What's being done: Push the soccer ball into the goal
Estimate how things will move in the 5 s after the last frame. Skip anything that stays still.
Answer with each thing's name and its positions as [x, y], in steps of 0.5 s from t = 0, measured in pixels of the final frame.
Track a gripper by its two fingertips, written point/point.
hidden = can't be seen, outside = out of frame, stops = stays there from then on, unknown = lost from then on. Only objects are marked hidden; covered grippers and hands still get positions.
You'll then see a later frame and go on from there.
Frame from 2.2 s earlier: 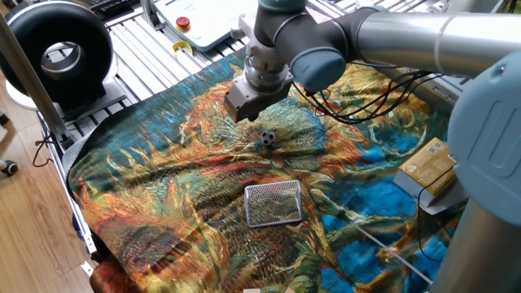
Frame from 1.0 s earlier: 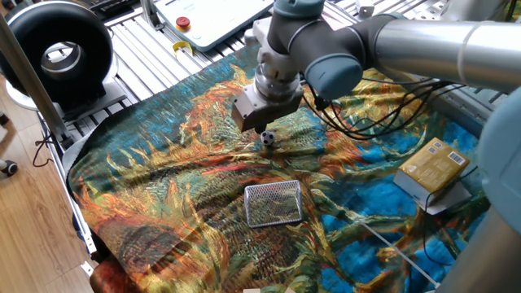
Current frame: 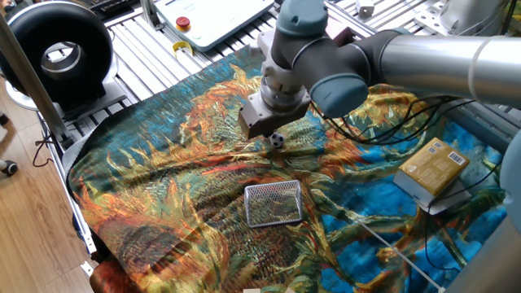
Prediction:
small black and white soccer ball: [278, 140] [276, 140] [277, 145] [280, 152] stops
gripper: [265, 136]/[267, 135] [273, 129]/[276, 128] [275, 135]/[278, 134] [277, 148]/[279, 147] [287, 139]/[289, 138] [283, 135]/[285, 134] [279, 139]/[281, 137] [278, 136]/[280, 134] [280, 143]/[282, 141] [284, 145]/[286, 143] [288, 142]/[291, 141]

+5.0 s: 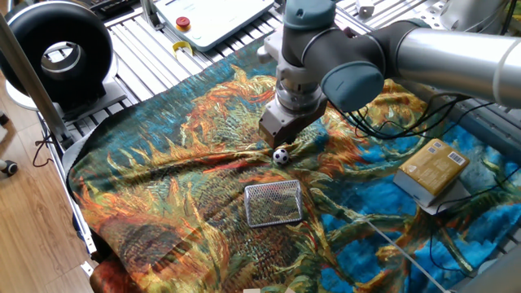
small black and white soccer ball: [280, 156] [280, 157] [283, 161] [289, 165] [288, 165] [285, 169] [281, 173] [276, 177] [269, 183] [264, 189] [261, 192]
gripper: [288, 142]/[291, 141] [286, 145]/[288, 143] [285, 151]/[288, 150] [288, 154]/[291, 152] [297, 154]/[299, 152] [293, 163]/[296, 161] [291, 167]/[293, 165] [286, 171]/[289, 170] [279, 179]/[282, 177] [274, 186]/[276, 185] [268, 179]/[271, 178]

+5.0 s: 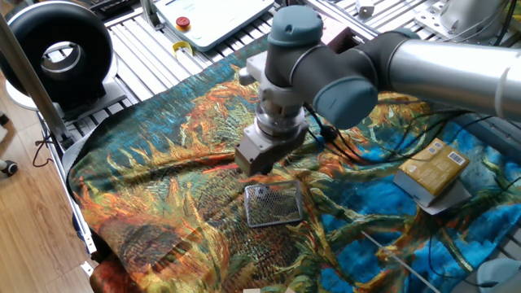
small black and white soccer ball: [261, 192] [261, 192] [261, 192] [261, 192] [261, 192] [261, 192] [273, 198] [282, 203] stops
gripper: [267, 177]/[269, 175] [243, 163]/[250, 159] [233, 169]/[236, 168] [235, 170]/[238, 170] [243, 178]/[245, 177] [250, 187]/[253, 187] [260, 199]/[263, 198] [266, 193]/[269, 192] [269, 174]/[272, 173] [269, 152]/[272, 150] [265, 142]/[267, 140]

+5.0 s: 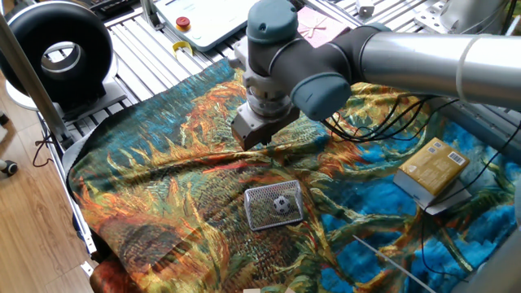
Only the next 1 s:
gripper: [265, 142]/[267, 141] [271, 142]/[274, 141] [279, 151]/[282, 150]

